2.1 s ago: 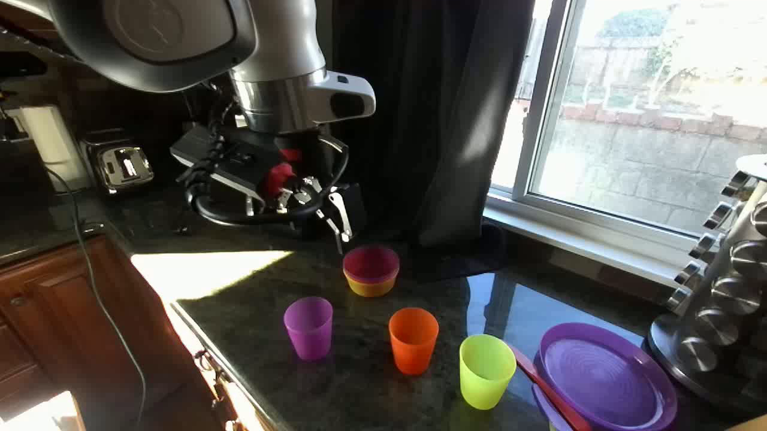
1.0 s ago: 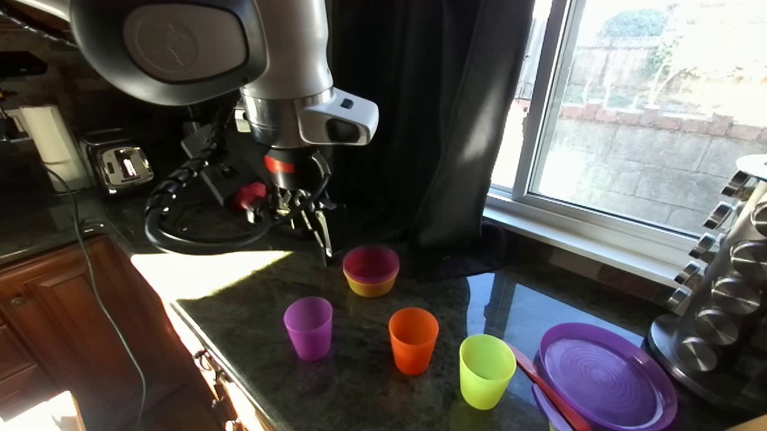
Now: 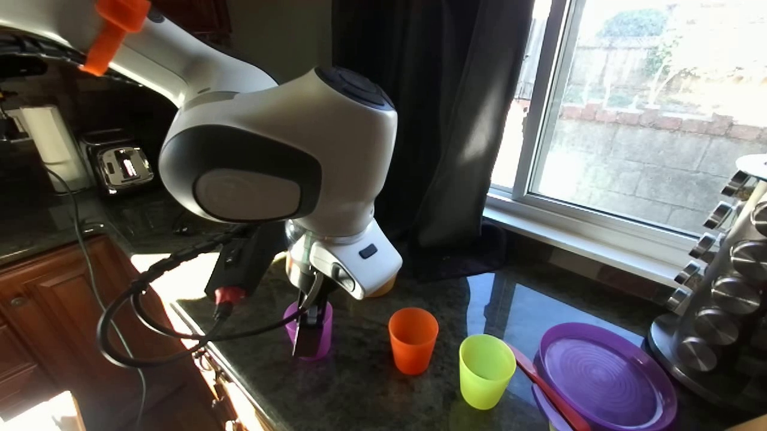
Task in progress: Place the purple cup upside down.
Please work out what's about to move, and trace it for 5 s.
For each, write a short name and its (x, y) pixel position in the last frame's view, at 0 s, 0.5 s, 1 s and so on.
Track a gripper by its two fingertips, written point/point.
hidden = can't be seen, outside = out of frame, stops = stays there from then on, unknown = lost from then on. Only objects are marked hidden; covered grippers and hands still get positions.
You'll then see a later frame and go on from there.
gripper: (304, 351)/(310, 297) (295, 346)/(304, 292) (299, 336)/(320, 285) (326, 337)/(350, 295) (337, 346)/(360, 307) (333, 343)/(356, 306) (330, 352)/(353, 315) (318, 363)/(343, 324) (315, 366)/(340, 327) (306, 368)/(333, 329) (304, 367)/(331, 329)

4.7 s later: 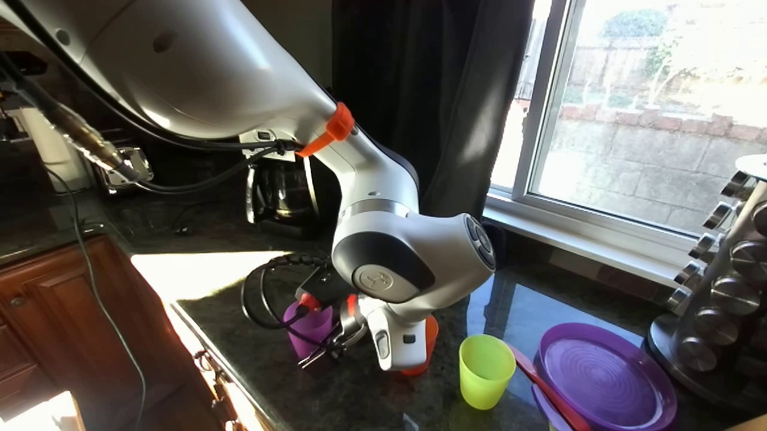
purple plastic cup: (309, 328) (309, 328) (309, 328) (309, 325) (309, 322) (310, 307) (312, 289) (314, 271) (324, 271) (334, 273) (344, 280)
gripper: (305, 367)/(331, 329) (305, 367)/(331, 328) (304, 365)/(330, 328) (302, 362)/(327, 326) (305, 356)/(322, 330) (302, 344)/(320, 319) (302, 325)/(320, 299) (321, 298)/(336, 271) (327, 285)/(342, 259) (342, 296)/(358, 271) (346, 300)/(369, 275)

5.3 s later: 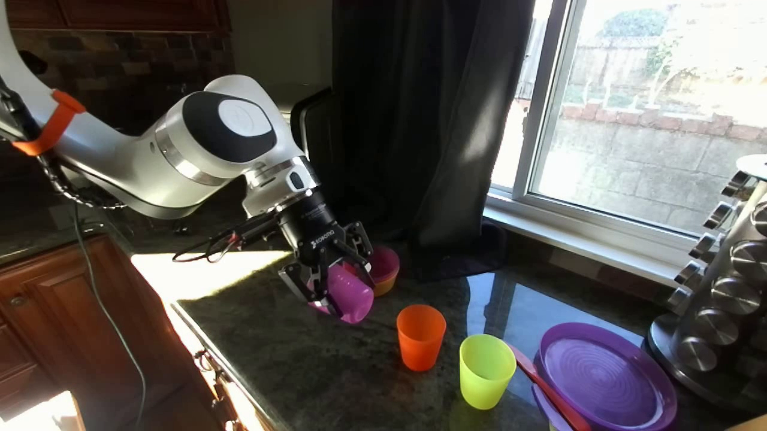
purple plastic cup: (343, 292) (347, 294) (352, 291) (362, 286) (365, 284) (367, 289) (370, 290) (375, 289) (378, 293) (379, 299) (376, 305)
gripper: (343, 314)/(371, 289) (350, 315)/(379, 289) (357, 303)/(385, 277) (369, 288)/(391, 264) (374, 285)/(391, 263) (375, 288)/(394, 266) (376, 290)/(395, 269) (385, 283)/(401, 264) (386, 289)/(401, 270) (386, 295)/(402, 276) (385, 299)/(402, 278)

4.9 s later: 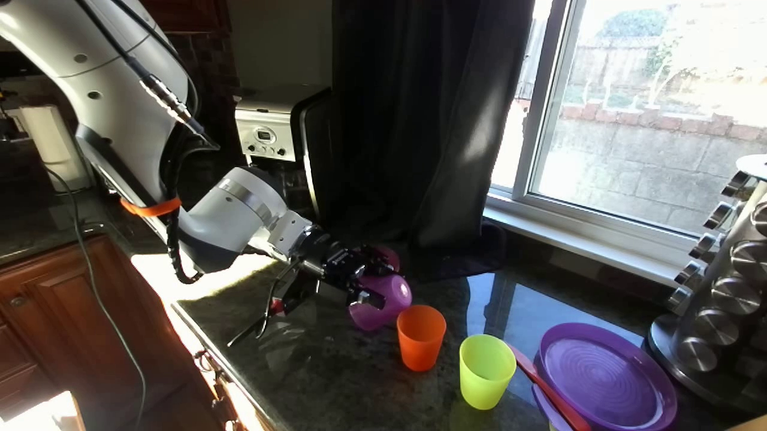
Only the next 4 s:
purple plastic cup: (379, 303) (356, 318) stops
gripper: (386, 299)/(402, 279) (379, 299)/(401, 272) (374, 282)/(396, 255) (369, 253)/(384, 228) (379, 216)/(374, 191) (394, 227)/(376, 203) (396, 230)/(368, 223) (384, 238)/(350, 227) (363, 256)/(329, 236)

